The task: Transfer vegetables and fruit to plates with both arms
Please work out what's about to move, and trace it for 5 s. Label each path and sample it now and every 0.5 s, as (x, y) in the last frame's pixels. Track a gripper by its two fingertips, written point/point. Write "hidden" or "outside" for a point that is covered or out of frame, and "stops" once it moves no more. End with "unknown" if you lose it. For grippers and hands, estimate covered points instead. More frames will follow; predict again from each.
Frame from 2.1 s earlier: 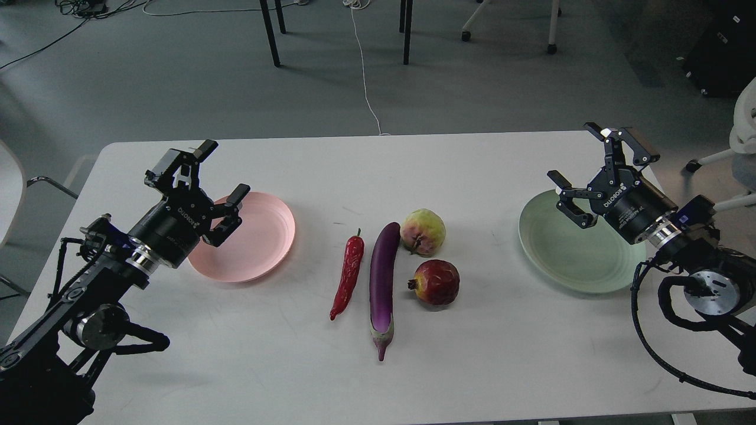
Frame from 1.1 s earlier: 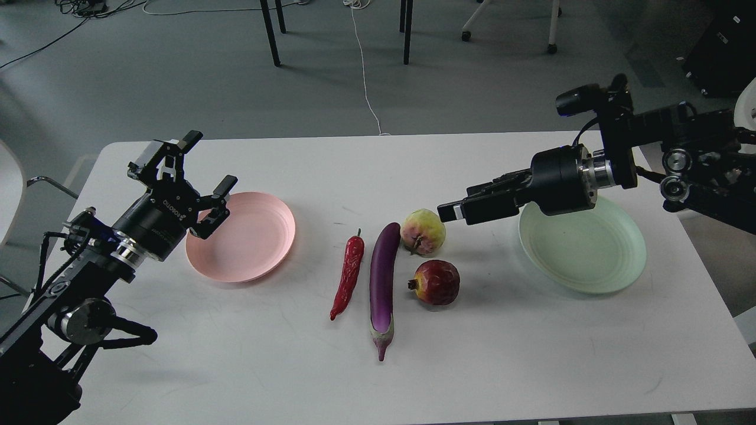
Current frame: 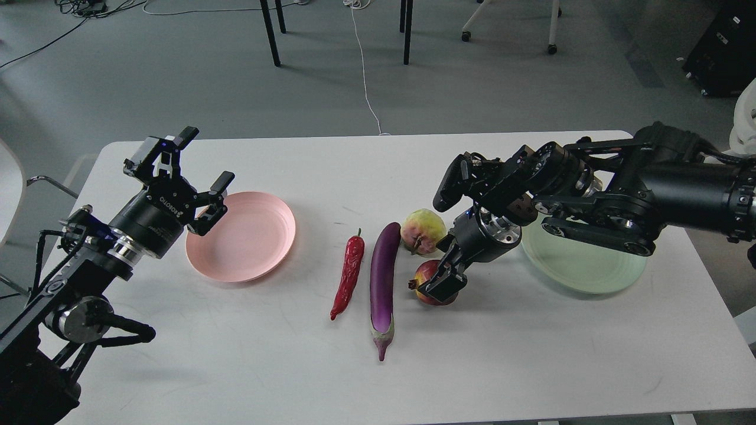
red pomegranate: (436, 282) (435, 283) (444, 273) (508, 225) (582, 218) (603, 242) (622, 258) (616, 261) (608, 265) stops
robot's left gripper: (199, 132)/(234, 173) (198, 131)/(233, 173) (196, 129)/(232, 171) (191, 120)/(227, 163) stops
robot's right gripper: (421, 293)/(438, 253) (428, 301)/(443, 266) (435, 294)/(445, 270) (501, 235)/(514, 211) (585, 245)/(603, 222) (592, 268)/(619, 236) (578, 243)/(607, 212) (473, 201)/(504, 185) (416, 235)/(444, 207) (412, 243)/(439, 213) (420, 244)/(442, 218)

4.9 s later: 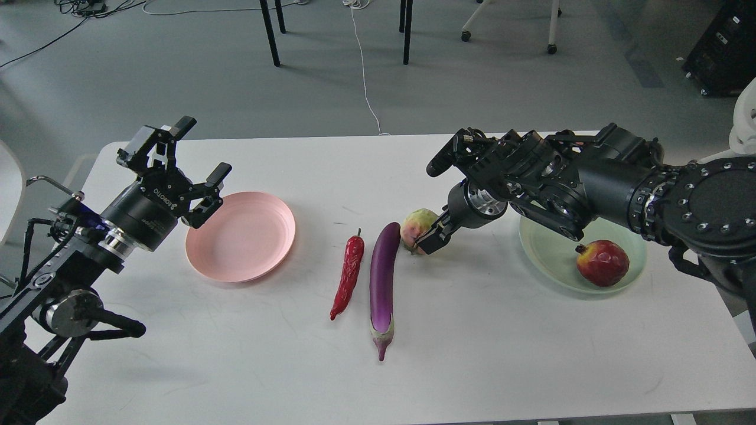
yellow-pink peach: (423, 233) (419, 228) (513, 185) (569, 210) (601, 220) (595, 218) stops
robot's left gripper: (196, 122)/(231, 166) (196, 122)/(230, 166) (195, 122)/(230, 165) (200, 124)/(234, 167) (199, 123)/(234, 166) (208, 117)/(236, 159) (342, 214)/(311, 218) (367, 215)/(327, 196) (436, 242)/(394, 221) (433, 264)/(392, 240) (416, 265)/(375, 243)
robot's right gripper: (419, 245)/(443, 217) (418, 235)/(428, 223) (510, 192)/(523, 180) (585, 222)/(612, 204) (573, 196)/(609, 175) (571, 37)/(566, 84) (640, 74)/(604, 122) (641, 92)/(605, 138) (639, 98)/(604, 144) (643, 107)/(609, 152) (641, 110)/(608, 155)

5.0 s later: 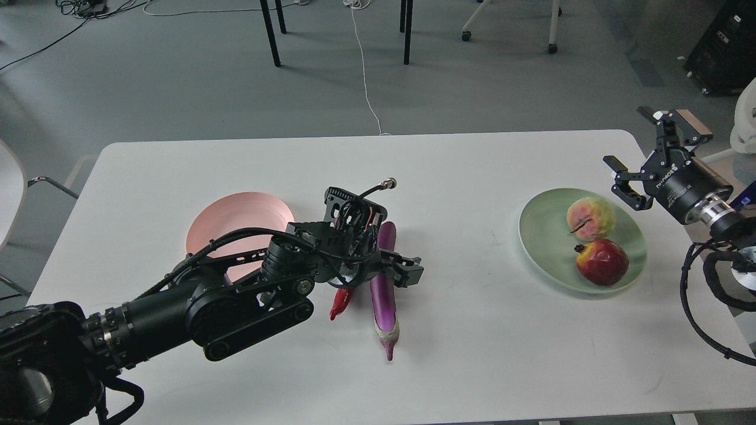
purple eggplant: (384, 287) (384, 287) (390, 288) (402, 225) (334, 200) (279, 224) (223, 247) (219, 248) stops
robot's left gripper: (417, 264)/(376, 242) (406, 273)/(379, 259) (400, 264)/(394, 261) (428, 214)/(420, 211) (266, 169)/(259, 167) (216, 211)/(206, 207) (232, 226)/(218, 222) (242, 221)/(198, 209) (349, 208)/(308, 191) (374, 250)/(333, 233) (376, 269)/(338, 254)
robot's right gripper: (642, 110)/(608, 155) (641, 113)/(608, 158) (640, 117)/(608, 162) (640, 118)/(607, 163) (639, 121)/(607, 166) (635, 123)/(604, 167) (633, 125)/(601, 169) (631, 128)/(600, 172) stops

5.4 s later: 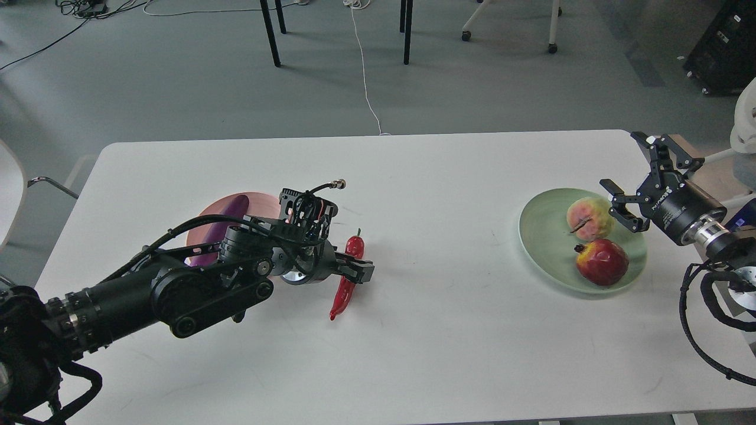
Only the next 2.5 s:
red chili pepper: (348, 275) (311, 247) (265, 209) (259, 224) (259, 233) (260, 242)
robot's left gripper: (356, 263)/(349, 260) (358, 237)/(354, 235) (277, 198)/(270, 195) (274, 218)/(257, 213) (281, 217)/(238, 203) (343, 148)/(314, 172)
robot's right gripper: (635, 134)/(604, 178) (636, 137)/(606, 180) (633, 139)/(603, 182) (632, 142)/(602, 185) (634, 140)/(604, 184) (648, 100)/(612, 146)

